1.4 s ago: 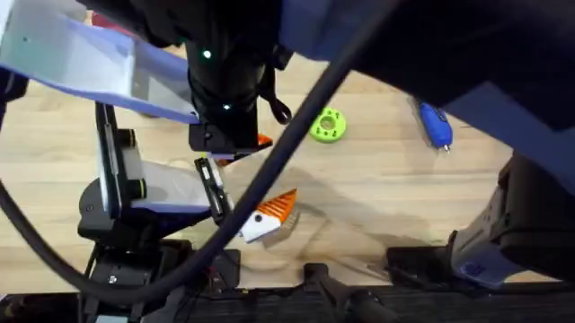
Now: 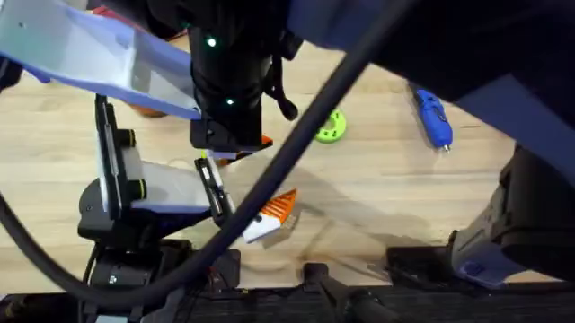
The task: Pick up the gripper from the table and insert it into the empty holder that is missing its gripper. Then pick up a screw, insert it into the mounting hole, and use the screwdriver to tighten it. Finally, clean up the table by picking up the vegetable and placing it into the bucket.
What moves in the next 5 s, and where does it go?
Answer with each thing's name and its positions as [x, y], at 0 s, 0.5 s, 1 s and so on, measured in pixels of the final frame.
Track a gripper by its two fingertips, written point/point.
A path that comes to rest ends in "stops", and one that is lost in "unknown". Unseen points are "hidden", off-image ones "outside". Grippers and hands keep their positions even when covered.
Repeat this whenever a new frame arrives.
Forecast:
right gripper: [226, 143]/[226, 146] [226, 143]/[226, 146] [226, 143]/[226, 146] [226, 143]/[226, 147] [226, 144]/[226, 147] [226, 143]/[226, 147] [226, 143]/[226, 147] [225, 142]/[226, 147] [221, 137]/[222, 151] [216, 133]/[219, 154] [274, 102]/[277, 131]

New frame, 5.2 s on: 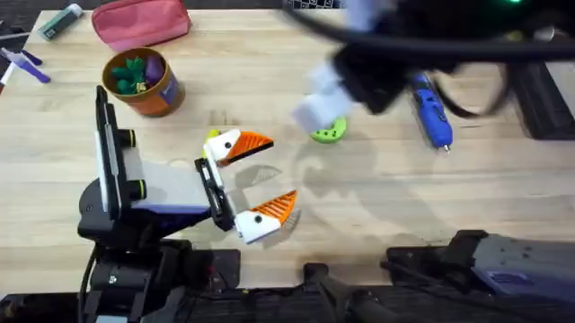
small black screw: [227, 144] [227, 144] [227, 144] [227, 144] [233, 159] [237, 169] stops
left gripper: [273, 143]/[296, 190] [273, 143]/[296, 190] [273, 143]/[296, 190] [273, 143]/[296, 190] [280, 155]/[289, 176] [284, 163]/[285, 166] stops
right gripper: [310, 101]/[311, 131] [422, 79]/[423, 93] [424, 82]/[428, 92] [424, 83]/[429, 92] [424, 83]/[429, 92] [425, 83]/[446, 86] [427, 83]/[474, 78] [416, 90]/[467, 80] [404, 101]/[449, 90] [395, 110]/[441, 99] [402, 110]/[439, 101]

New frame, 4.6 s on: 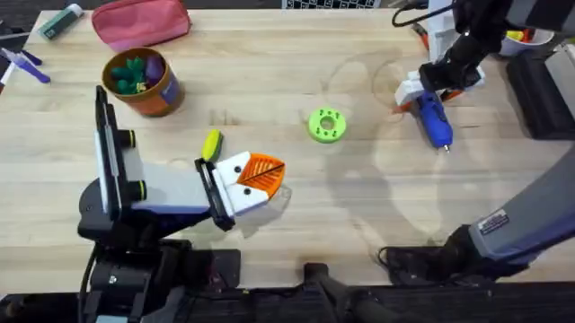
blue electric screwdriver: [431, 111] [431, 111] [431, 111] [428, 95] [428, 22] [365, 4] [293, 8] [240, 40] [205, 64] [186, 78] [183, 82]
right gripper: [394, 112]/[440, 100] [404, 109]/[438, 101] [415, 106]/[439, 101] [412, 89]/[438, 88] outside outside outside [182, 27]/[193, 2] [179, 62]/[189, 22] [173, 111]/[181, 50] [174, 119]/[176, 54]

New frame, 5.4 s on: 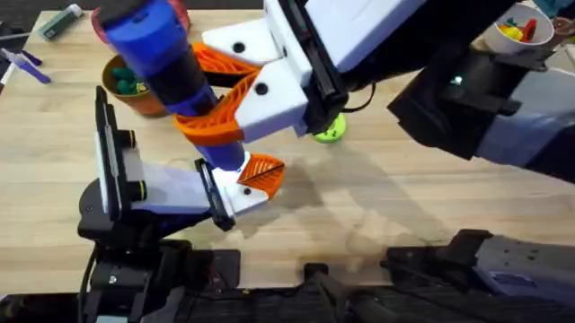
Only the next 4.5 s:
blue electric screwdriver: [181, 80] [178, 82] [176, 87] [178, 89] [181, 90] [182, 92] [182, 94] [182, 97] [178, 92] [173, 86]
right gripper: [174, 120]/[175, 54] [174, 122]/[174, 58] [172, 126]/[171, 63] [173, 126]/[172, 64] [176, 124]/[173, 64] [177, 125]/[174, 65] [177, 127]/[174, 68] [177, 130]/[173, 71] [174, 127]/[170, 66] [170, 123]/[167, 60]

